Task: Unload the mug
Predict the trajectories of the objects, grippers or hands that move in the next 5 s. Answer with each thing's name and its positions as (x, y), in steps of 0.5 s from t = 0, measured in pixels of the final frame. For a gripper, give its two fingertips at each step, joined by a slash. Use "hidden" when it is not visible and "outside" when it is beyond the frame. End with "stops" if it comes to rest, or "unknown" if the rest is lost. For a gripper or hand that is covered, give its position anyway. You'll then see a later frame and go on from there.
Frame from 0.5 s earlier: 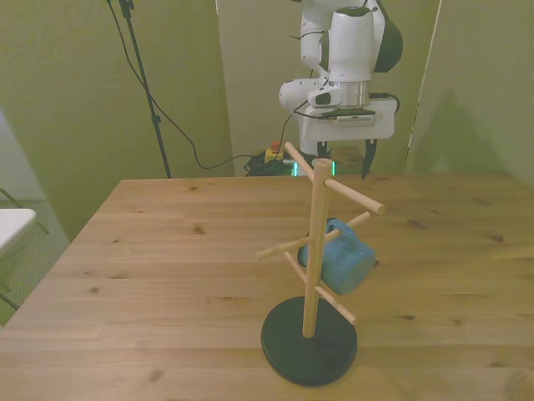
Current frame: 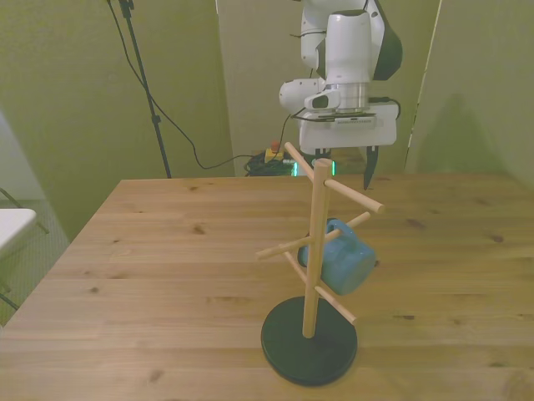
blue mug: (338, 256) (340, 258) (343, 260) (344, 261) (344, 261) (343, 261) (345, 259) (348, 260) (350, 257) (354, 249) (360, 241)
gripper: (327, 189)/(364, 187) (307, 205)/(352, 205) (304, 220)/(351, 221) (323, 249)/(375, 248) (335, 255)/(389, 254) (339, 260)/(394, 257) (346, 260)/(386, 257) (357, 261)/(376, 259) (370, 259)/(371, 259) (373, 251)/(373, 251) (385, 236)/(385, 236)

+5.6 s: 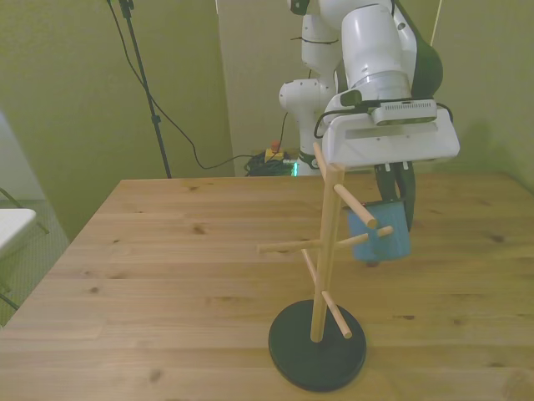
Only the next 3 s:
blue mug: (379, 231) (402, 229) (426, 227) (343, 219) (314, 227) (311, 233) (311, 233)
gripper: (407, 226)/(407, 226) (438, 225)/(438, 225) (442, 220)/(442, 220) (358, 211)/(358, 211) (329, 228)/(329, 228) (327, 233)/(327, 233) (328, 233)/(328, 233)

